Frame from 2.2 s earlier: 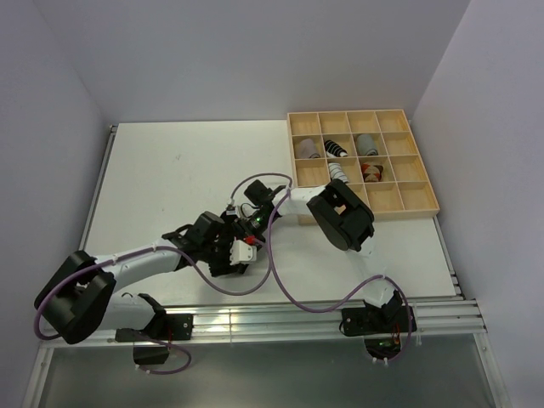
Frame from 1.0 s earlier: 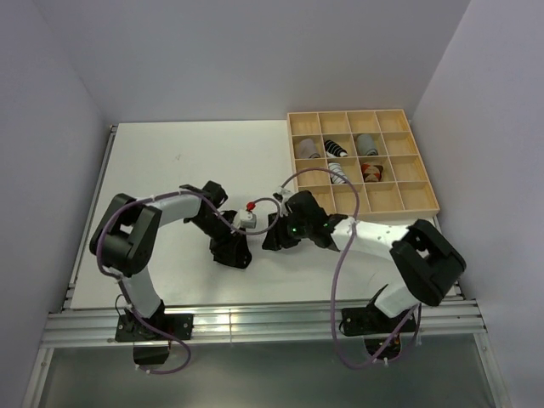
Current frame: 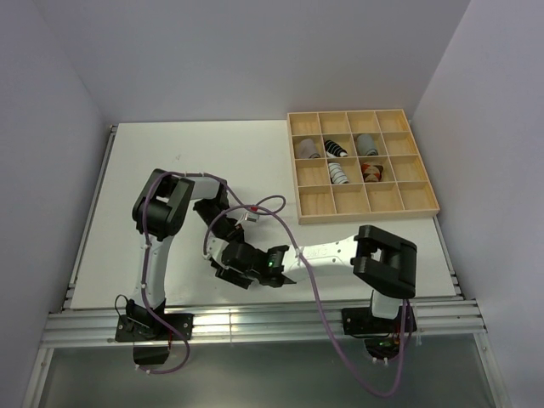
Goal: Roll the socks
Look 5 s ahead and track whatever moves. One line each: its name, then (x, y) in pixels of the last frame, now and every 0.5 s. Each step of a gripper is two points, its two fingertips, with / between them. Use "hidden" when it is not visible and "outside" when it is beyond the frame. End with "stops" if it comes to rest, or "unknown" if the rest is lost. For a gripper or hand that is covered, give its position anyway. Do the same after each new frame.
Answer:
black sock: (231, 253) (231, 253) (231, 251) (233, 251) (231, 248) (229, 247) (229, 248) (228, 249) (227, 250) (218, 247) (213, 249)
robot's left gripper: (233, 268)/(233, 269) (232, 268)/(232, 268) (234, 251)/(234, 253) (218, 219)/(220, 223) (197, 204)/(208, 218) (210, 219)/(218, 245) (225, 243)/(226, 269) (228, 252)/(229, 263) (232, 256)/(232, 262) (220, 255)/(219, 258) (217, 260)/(216, 262)
robot's right gripper: (235, 275)/(242, 259) (236, 267)/(237, 265) (237, 262)/(239, 259) (240, 265)/(241, 263) (240, 265)/(241, 263) (238, 261)/(240, 259) (239, 260)/(240, 259) (239, 261)/(240, 260) (247, 263)/(252, 259) (257, 241)/(265, 235) (231, 263)/(239, 246)

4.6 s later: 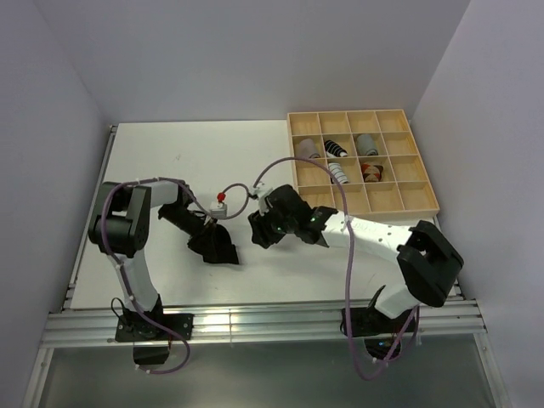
black sock: (215, 246) (213, 251) (212, 250) (213, 247) (213, 245) (213, 245) (218, 251) (222, 257) stops
robot's left gripper: (219, 256)/(218, 259) (216, 261)/(215, 263) (216, 260)/(215, 263) (214, 259)/(214, 261) (212, 231)/(212, 236) (207, 231)/(209, 236) (218, 233)/(220, 236) (226, 226)/(229, 231) (224, 194)/(230, 200) (177, 180)/(191, 188) (201, 223)/(208, 251)
robot's right gripper: (252, 240)/(261, 232) (229, 270)/(237, 252) (219, 271)/(226, 253) (220, 263)/(222, 257) (222, 261)/(223, 255) (222, 260)/(223, 255) (226, 267)/(227, 262) (227, 273)/(228, 268) (227, 272)/(228, 268) stops

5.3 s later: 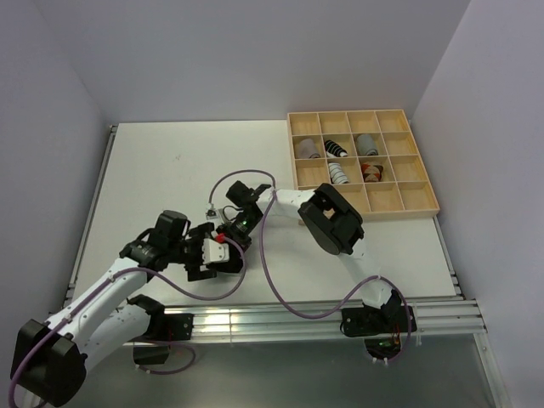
robot's left gripper: (213, 240)/(215, 270) (221, 246)/(222, 275) (222, 263)/(222, 266) (225, 263)/(225, 267) (222, 263)/(222, 266) (223, 264)/(222, 266) (222, 264)/(222, 266) (224, 253)/(224, 256) (216, 200)/(222, 209) (188, 177)/(202, 193) (209, 222)/(214, 247)
robot's right gripper: (228, 269)/(230, 267) (228, 268)/(230, 267) (229, 268)/(231, 267) (245, 268)/(251, 264) (256, 244)/(267, 237) (231, 270)/(240, 256) (229, 270)/(235, 259) (233, 258)/(235, 256) (234, 262)/(236, 259) (235, 259)/(236, 257) (234, 256)/(235, 255)

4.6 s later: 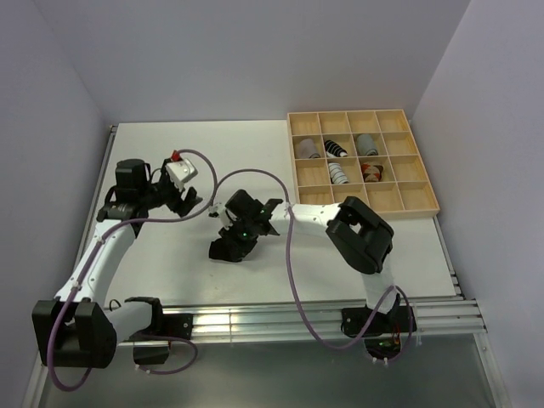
black sock: (228, 250) (227, 249) (229, 250) (229, 250) (229, 251) (232, 254) (233, 259) (232, 262) (233, 257) (235, 257) hidden
robot's left gripper: (188, 181)/(202, 198) (211, 228)/(215, 253) (221, 232)/(223, 259) (222, 242)/(222, 261) (227, 248)/(226, 256) (231, 255)/(230, 261) (229, 262)/(228, 267) (229, 265)/(228, 269) stops
robot's right gripper: (234, 258)/(236, 256) (234, 256)/(235, 255) (235, 258)/(237, 257) (235, 258)/(237, 257) (236, 258)/(241, 256) (248, 253)/(259, 249) (265, 247)/(277, 243) (244, 268)/(256, 254) (234, 274)/(244, 256) (233, 273)/(241, 257) (234, 266)/(235, 264)

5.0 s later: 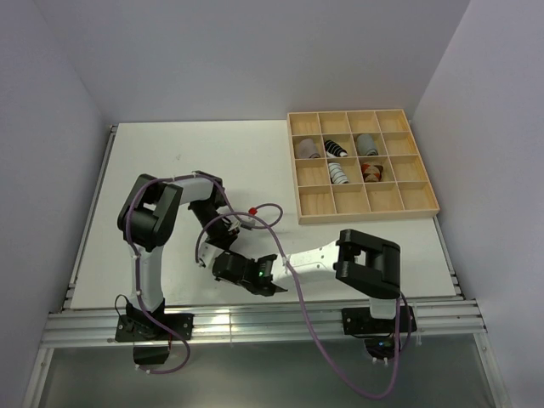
black sock: hidden (228, 253) (254, 224) (279, 195) (300, 171) (300, 176) (305, 177) stops
robot's left gripper: (225, 267)/(224, 271) (226, 232)/(226, 237) (199, 193)/(202, 195) (198, 195)/(201, 197) (199, 190)/(202, 193) (199, 190)/(202, 192) (198, 189)/(202, 192) (198, 190)/(201, 193) (199, 192)/(202, 195) (201, 192)/(205, 194) (199, 196)/(204, 199)
robot's right gripper: (234, 266)/(235, 264) (236, 258)/(238, 254) (244, 247)/(248, 244) (260, 216)/(263, 214) (309, 168)/(314, 168) (319, 174)/(323, 174) (307, 179)/(311, 178) (305, 181)/(309, 181) (301, 181)/(312, 181) (300, 169)/(316, 169) (316, 161)/(336, 163)

